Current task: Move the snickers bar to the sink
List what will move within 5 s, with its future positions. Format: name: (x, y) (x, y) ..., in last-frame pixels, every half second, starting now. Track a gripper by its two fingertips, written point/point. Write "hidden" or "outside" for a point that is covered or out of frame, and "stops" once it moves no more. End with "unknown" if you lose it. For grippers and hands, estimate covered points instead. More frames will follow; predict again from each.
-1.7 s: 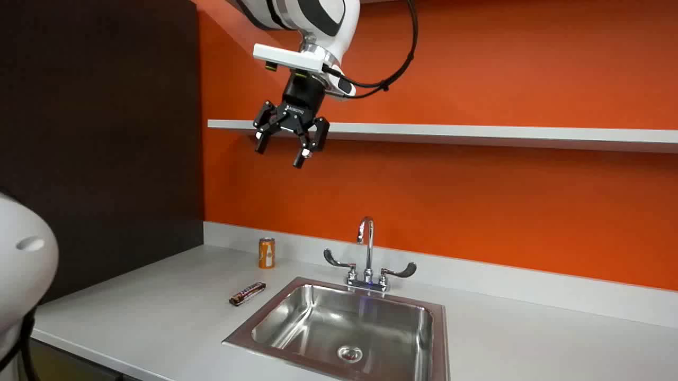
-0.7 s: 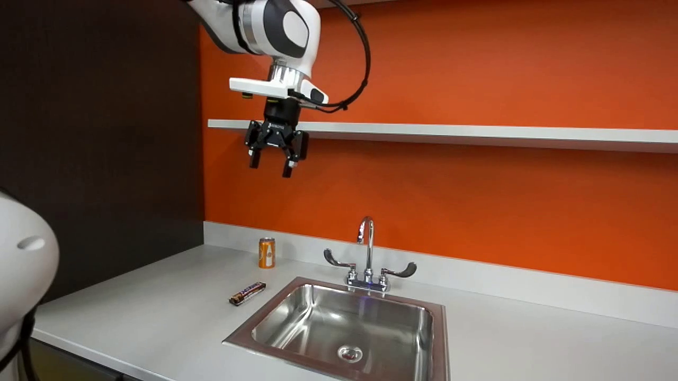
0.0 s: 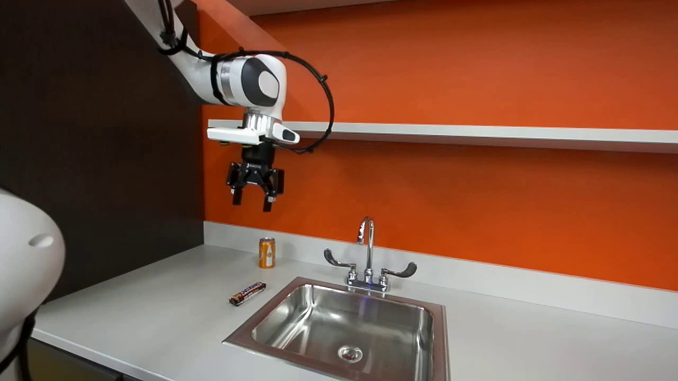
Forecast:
gripper: (268, 212)/(239, 206) (263, 239)/(235, 232) (258, 255)/(230, 249) (259, 267)/(232, 261) (254, 280)/(227, 274) (251, 288)/(224, 282) (252, 292)/(226, 285) (257, 293)/(231, 287) (261, 293)/(237, 286) (265, 293)/(241, 286) (267, 294)/(243, 287)

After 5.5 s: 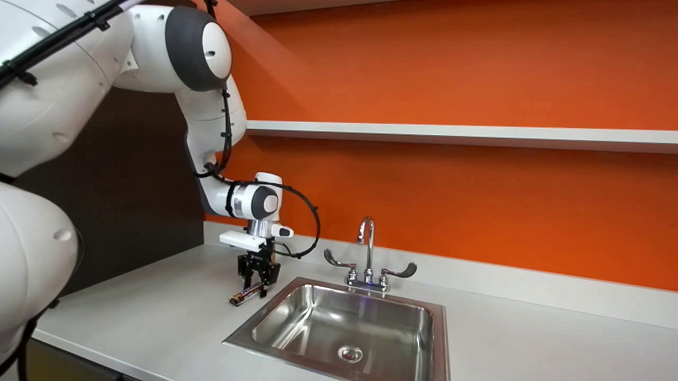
brown Snickers bar: (248, 293) (252, 292) (256, 288) (269, 279) (288, 284) (300, 303) (310, 322) (307, 338) (309, 344) (312, 347) (316, 349)
gripper: (264, 296)/(248, 291) (260, 296)/(253, 294) (264, 290)/(258, 288) (275, 280)/(268, 278) (303, 285)/(296, 283) (323, 301)/(317, 298) (318, 326)/(312, 323) (315, 345)/(309, 341) (316, 351)/(310, 346) (323, 349)/(310, 339) (332, 321)/(311, 308)

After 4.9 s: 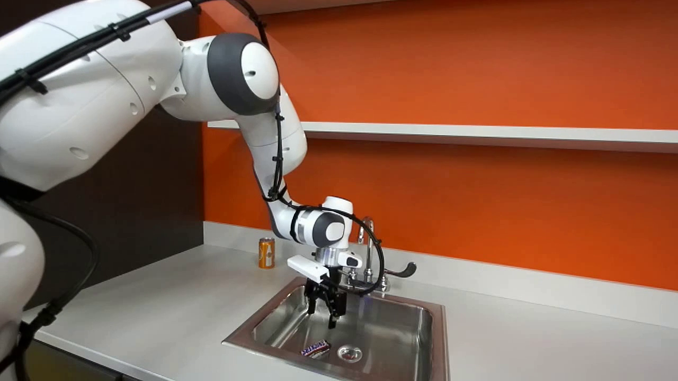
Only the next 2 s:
gripper: (332, 329)/(312, 316) (325, 309)/(302, 297) (303, 302)/(278, 288) (273, 289)/(244, 275) (256, 280)/(222, 267)

